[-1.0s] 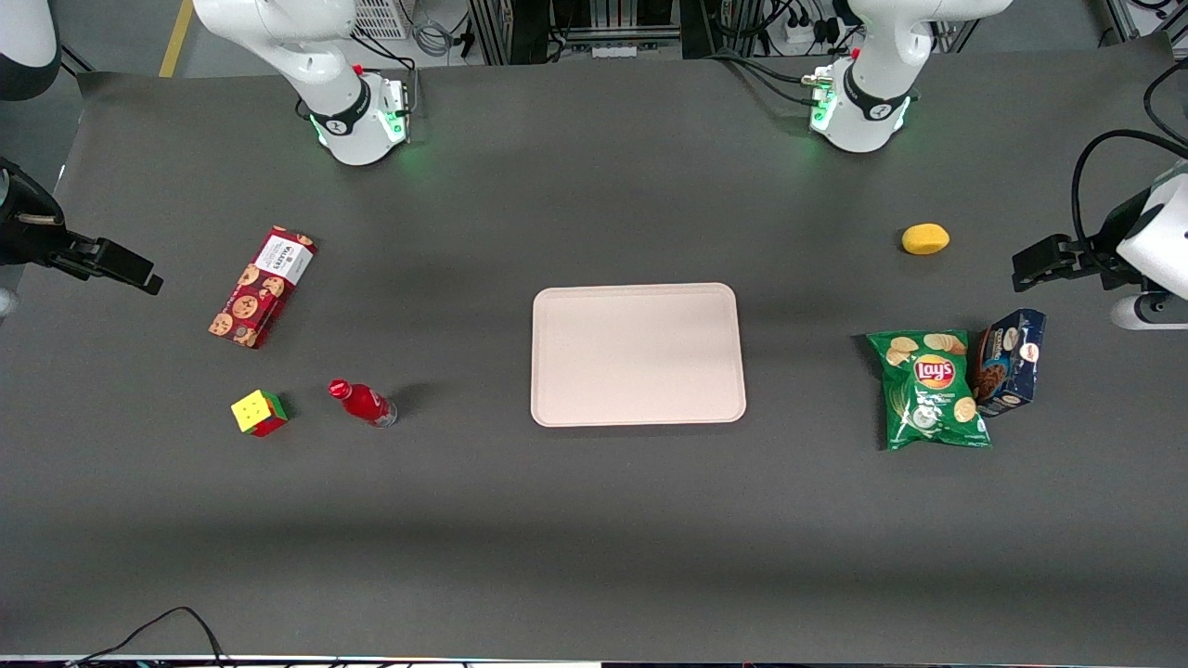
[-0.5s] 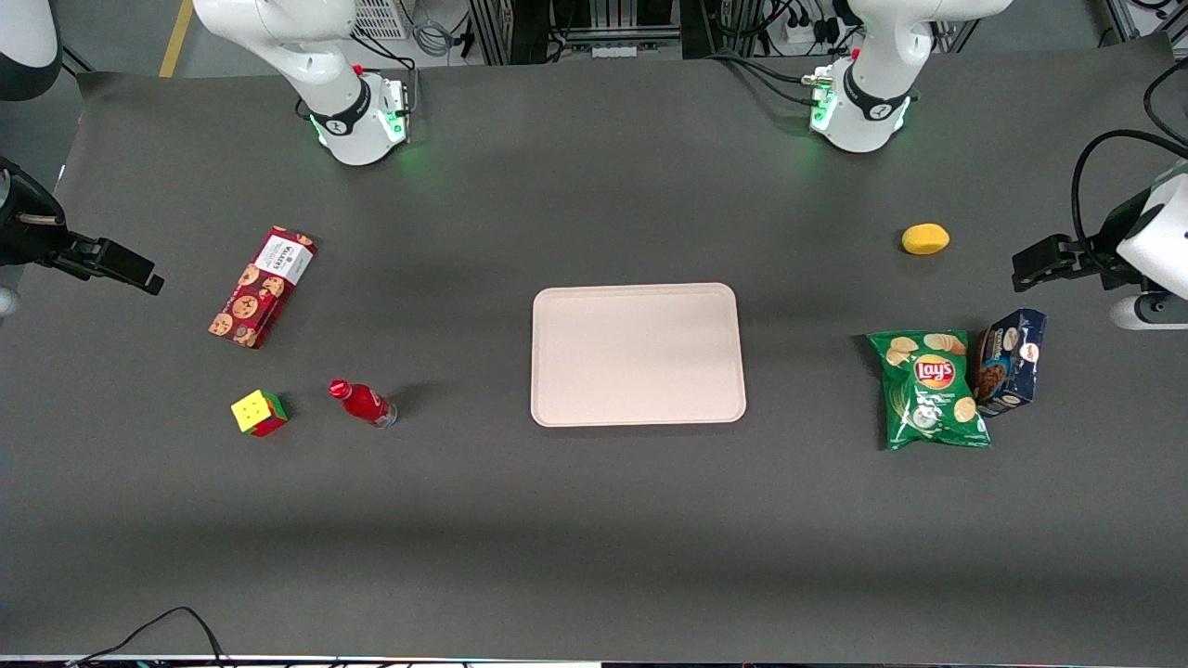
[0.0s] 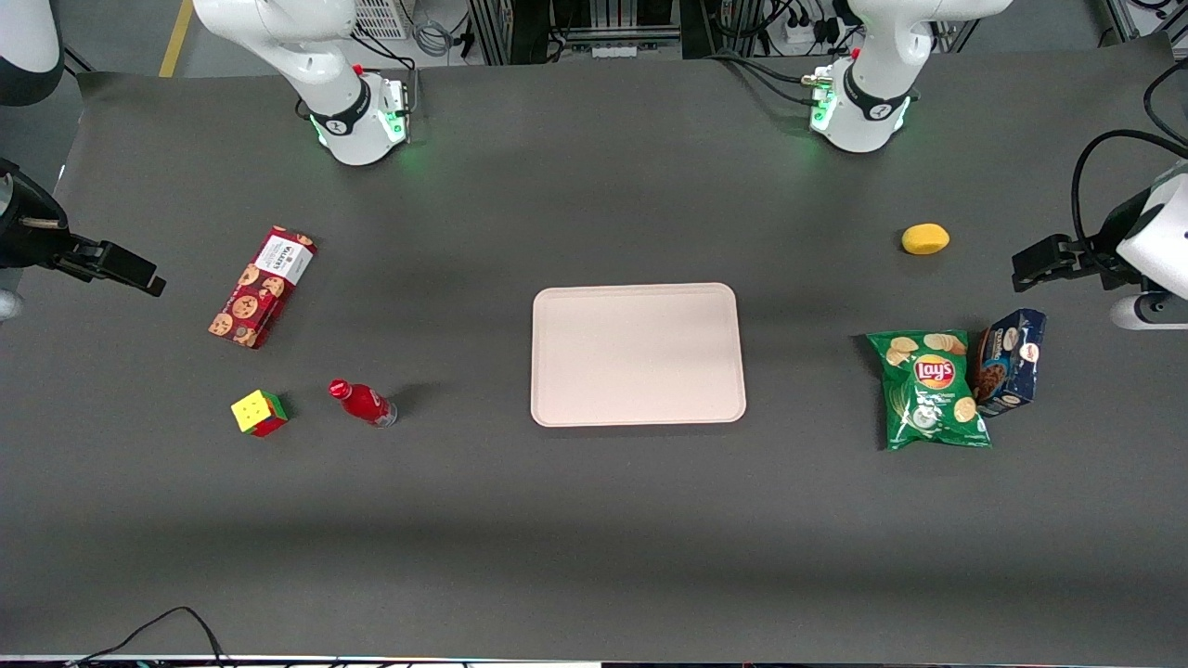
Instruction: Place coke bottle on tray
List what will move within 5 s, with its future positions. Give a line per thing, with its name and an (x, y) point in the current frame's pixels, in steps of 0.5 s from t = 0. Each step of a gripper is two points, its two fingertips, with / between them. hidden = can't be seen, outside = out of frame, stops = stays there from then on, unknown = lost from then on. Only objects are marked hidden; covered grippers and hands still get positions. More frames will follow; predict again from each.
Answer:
red coke bottle: (366, 403) (366, 403) (366, 403) (366, 403) (366, 403) (366, 403) (366, 403) (366, 403) (366, 403) (364, 406) (341, 403)
gripper: (97, 277)/(160, 291) (103, 278)/(167, 290) (186, 274)/(255, 274) (257, 332)/(321, 329) (307, 385)/(365, 373) (310, 404)/(366, 389) (318, 397)/(372, 382) (321, 398)/(369, 384) (326, 401)/(362, 390) (336, 399)/(357, 393) (309, 398)/(332, 390)

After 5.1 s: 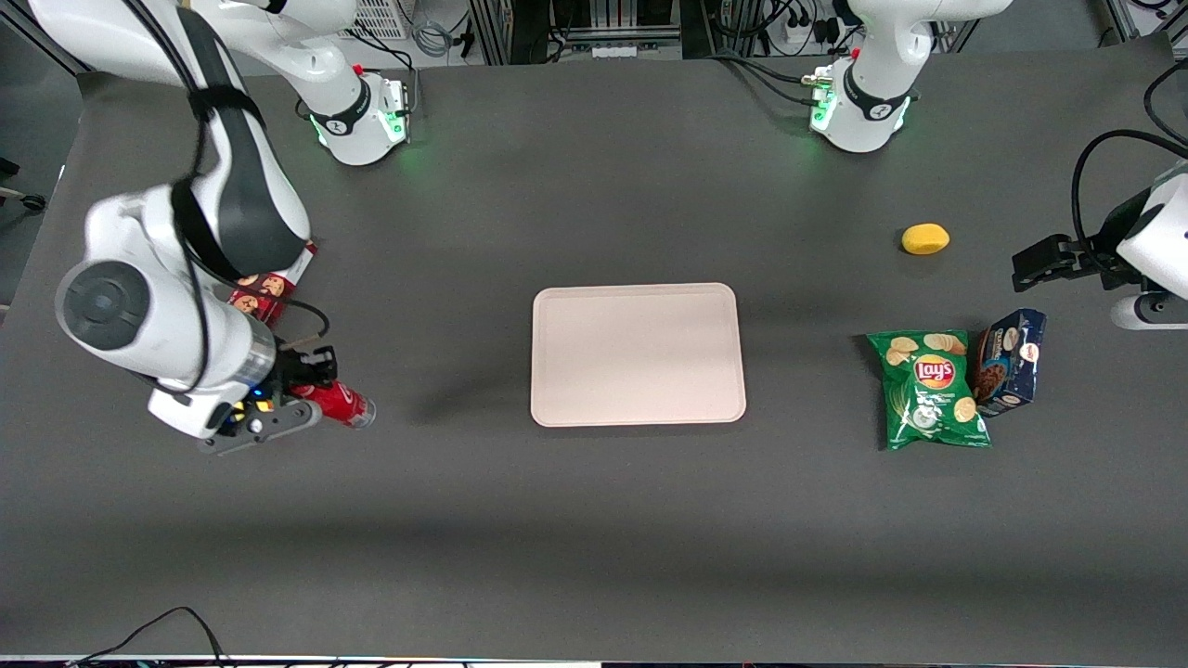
red coke bottle: (338, 403) (352, 358) (440, 338) (529, 335) (537, 344) (544, 354) stops
gripper: (303, 392)/(327, 384) (298, 353)/(323, 344) (410, 312)/(436, 307) (511, 322)/(534, 321) (527, 352)/(549, 351) (535, 346)/(557, 346) (531, 347)/(560, 347) (519, 351)/(575, 349) (420, 314)/(488, 305) (284, 290)/(356, 285) (140, 292)/(209, 304)

